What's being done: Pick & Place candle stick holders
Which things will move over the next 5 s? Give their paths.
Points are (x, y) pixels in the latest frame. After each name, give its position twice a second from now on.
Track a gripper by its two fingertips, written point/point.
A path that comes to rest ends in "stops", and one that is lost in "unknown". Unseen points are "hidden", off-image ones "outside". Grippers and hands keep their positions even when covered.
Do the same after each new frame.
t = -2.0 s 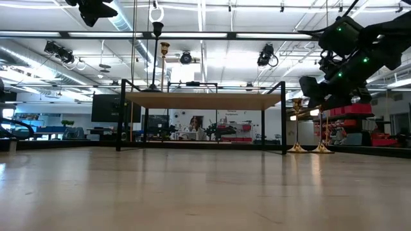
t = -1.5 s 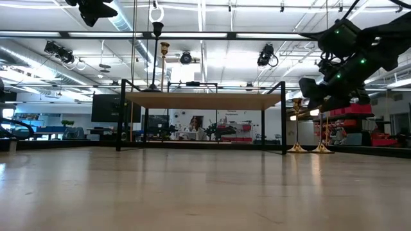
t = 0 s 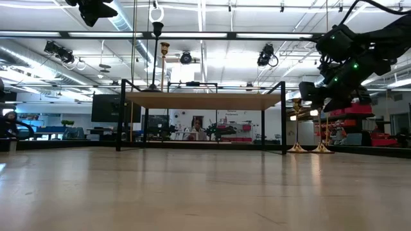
gold candlestick holder: (320, 128) (320, 128) (318, 125) (316, 117) (313, 85) (300, 58) (267, 54) (236, 58) (222, 63) (212, 69) (209, 75)
robot's right gripper: (312, 110)/(324, 111) (309, 115)/(321, 116) (314, 117)/(315, 117) (312, 109)/(313, 109) (310, 76)/(311, 76) (299, 43)/(300, 44) (265, 45)/(266, 45) (233, 49)/(234, 49) (220, 53)/(220, 53) (211, 60)/(211, 60) (206, 67)/(207, 67)

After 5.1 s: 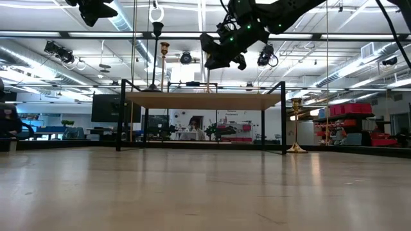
robot's right gripper: (206, 67)/(207, 67) (205, 69)/(206, 69) (204, 68)/(207, 70) (200, 67)/(206, 70) (199, 67)/(208, 71) (208, 62)/(218, 65) (228, 63)/(236, 65) (272, 65)/(281, 65) (314, 79)/(323, 76) (311, 106)/(322, 106) (300, 109)/(313, 110)

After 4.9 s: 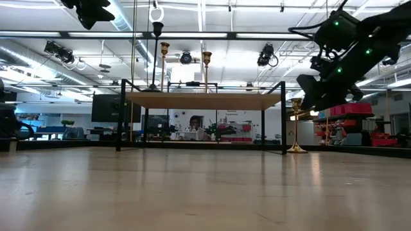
gold candlestick holder: (296, 126) (296, 126) (296, 126) (296, 126) (294, 127) (290, 127) (290, 127) (290, 127) (288, 127) (281, 127) (277, 128)
robot's right gripper: (301, 110)/(314, 111) (297, 106)/(310, 109) (290, 108)/(303, 110) (286, 112)/(299, 115) (288, 118)/(293, 119) (290, 118)/(291, 118) (289, 122)/(291, 122) (283, 113)/(291, 114) (283, 110)/(291, 111) (287, 110)/(287, 110) (286, 122)/(287, 122)

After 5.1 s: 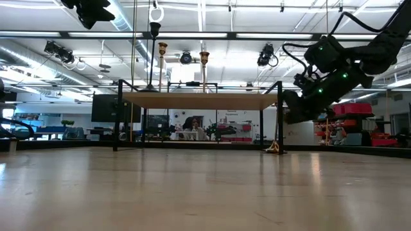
gold candlestick holder: (277, 128) (276, 128) (275, 128) (275, 128) (274, 128) (280, 121) (275, 100) (268, 76) (260, 52) (245, 62) (241, 68)
robot's right gripper: (285, 123)/(286, 123) (279, 123)/(283, 124) (272, 115)/(280, 118) (264, 125)/(272, 127) (270, 129)/(270, 130) (275, 125)/(275, 125) (287, 98)/(287, 98) (285, 60)/(285, 60) (262, 46)/(262, 46) (239, 64)/(239, 64) (236, 74)/(236, 74)

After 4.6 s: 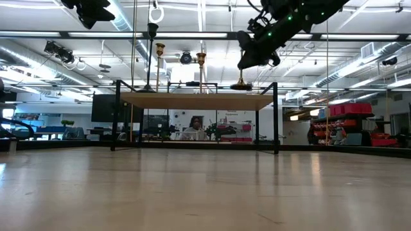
gold candlestick holder: (241, 66) (241, 69) (241, 72) (240, 74) (239, 76) stops
robot's left gripper: (114, 19)/(109, 7) (114, 19)/(109, 7) (114, 19)/(109, 7) (115, 19)/(109, 7) (115, 19)/(109, 7) (115, 19)/(109, 7) (115, 19)/(109, 7) (113, 21)/(107, 9) (106, 22)/(97, 7) (103, 31)/(89, 11) (69, 21)/(45, 2)
robot's right gripper: (238, 67)/(238, 68) (236, 74)/(236, 74) (239, 79)/(239, 79) (237, 79)/(237, 79) (235, 85)/(235, 85) (234, 84)/(238, 85) (232, 82)/(240, 84) (240, 71)/(247, 73) (275, 65)/(281, 69) (294, 72)/(300, 75) (296, 95)/(301, 97)

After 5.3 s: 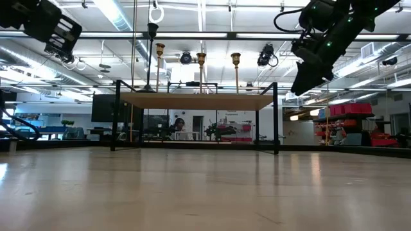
robot's left gripper: (46, 19)/(13, 1) outside outside outside outside outside outside outside outside outside outside
robot's right gripper: (292, 94)/(297, 96) (289, 91)/(294, 93) (289, 91)/(294, 93) (289, 91)/(294, 93) (289, 91)/(294, 93) (289, 91)/(294, 93) (288, 91)/(293, 93) (288, 91)/(293, 93) (284, 87)/(289, 89) (283, 87)/(289, 89) (280, 84)/(286, 86)

